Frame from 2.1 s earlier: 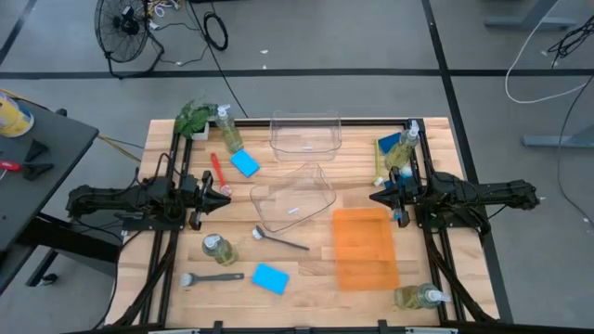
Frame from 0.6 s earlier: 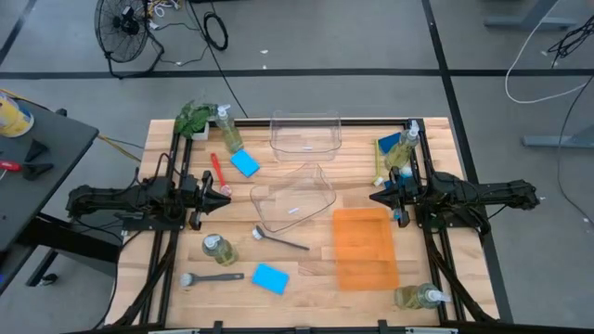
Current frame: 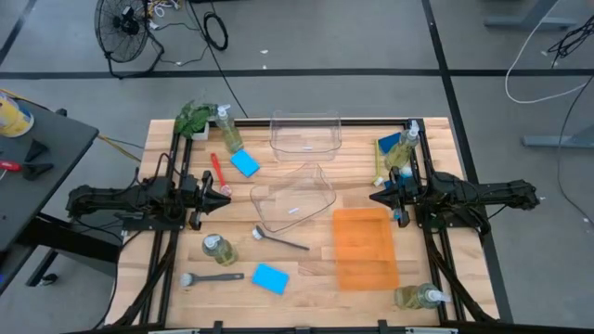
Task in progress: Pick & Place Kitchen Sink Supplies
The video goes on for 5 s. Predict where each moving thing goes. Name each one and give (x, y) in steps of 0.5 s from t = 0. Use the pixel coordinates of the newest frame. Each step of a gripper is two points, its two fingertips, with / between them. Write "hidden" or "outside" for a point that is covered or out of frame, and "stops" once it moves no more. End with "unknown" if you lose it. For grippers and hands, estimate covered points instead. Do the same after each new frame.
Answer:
robot's left gripper: (231, 200)/(231, 203) (231, 200)/(231, 203) (231, 200)/(231, 203) (231, 200)/(231, 203) (231, 200)/(230, 203) (231, 200)/(231, 203) (231, 200)/(230, 203) (231, 200)/(231, 203) (231, 200)/(231, 202) (224, 194)/(223, 196) (208, 189)/(208, 192)
robot's right gripper: (369, 197)/(369, 197) (369, 197)/(369, 197) (369, 197)/(369, 197) (369, 197)/(369, 197) (369, 197)/(369, 197) (369, 197)/(369, 197) (369, 197)/(369, 197) (369, 197)/(369, 197) (372, 196)/(372, 195) (381, 186)/(381, 186) (384, 182)/(384, 182)

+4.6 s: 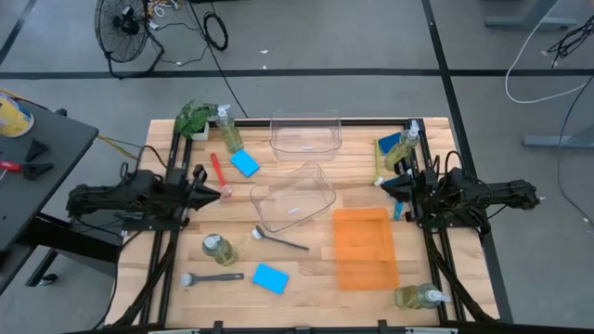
robot's left gripper: (220, 195)/(219, 197) (203, 186)/(203, 189) (182, 175)/(181, 178) stops
robot's right gripper: (381, 186)/(381, 186) (387, 181)/(387, 180) (402, 174)/(402, 173) (414, 174)/(414, 174) (415, 177)/(415, 176) (415, 176)/(415, 176) (416, 174)/(416, 174) (414, 166)/(414, 166) (417, 152)/(417, 151) (422, 147)/(424, 145) (417, 146)/(427, 138)

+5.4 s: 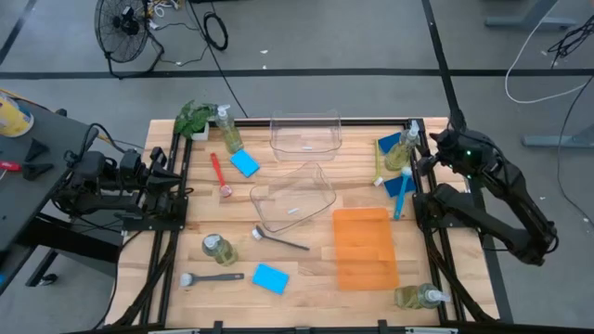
yellow soap pump bottle: (401, 149) (401, 149) (401, 149) (400, 150) (400, 150) (404, 151) (397, 142) (378, 138) (354, 140) (333, 151) (317, 165)
robot's right gripper: (414, 144)/(427, 134) (410, 139)/(425, 131) (403, 133)/(417, 128) (401, 133)/(415, 128) (404, 133)/(410, 131) (406, 133)/(411, 131) (405, 119)/(411, 117) (382, 118)/(386, 114) (354, 122)/(357, 116) (329, 141)/(330, 134) (316, 162)/(314, 155)

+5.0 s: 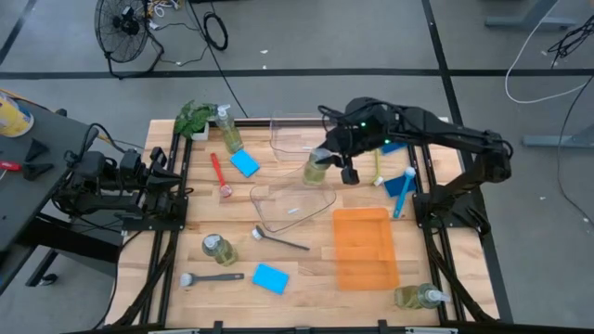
yellow soap pump bottle: (317, 165) (309, 172) (306, 174) stops
robot's right gripper: (316, 162)/(314, 155) (307, 168)/(306, 161) (302, 169)/(301, 163) (301, 173)/(300, 167) (301, 173)/(301, 167) (299, 174)/(299, 163) (304, 162)/(306, 146) (331, 169)/(332, 151) (353, 197)/(348, 180) (388, 238)/(372, 223) (419, 271)/(400, 256)

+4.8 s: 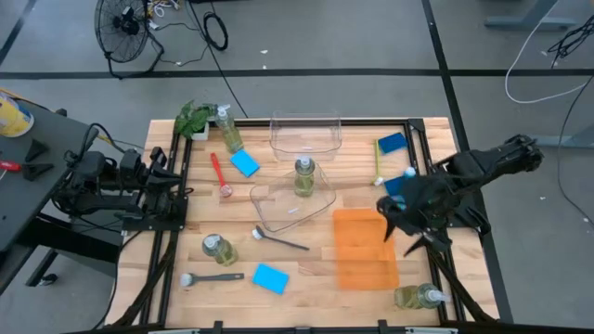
robot's right gripper: (405, 258)/(387, 244) (433, 283)/(413, 268) (459, 294)/(434, 284) (456, 303)/(433, 287) (439, 301)/(422, 281) (441, 308)/(427, 286) (437, 310)/(424, 288) (438, 303)/(427, 281) (436, 298)/(431, 287) (436, 297)/(433, 291) (439, 302)/(436, 297)

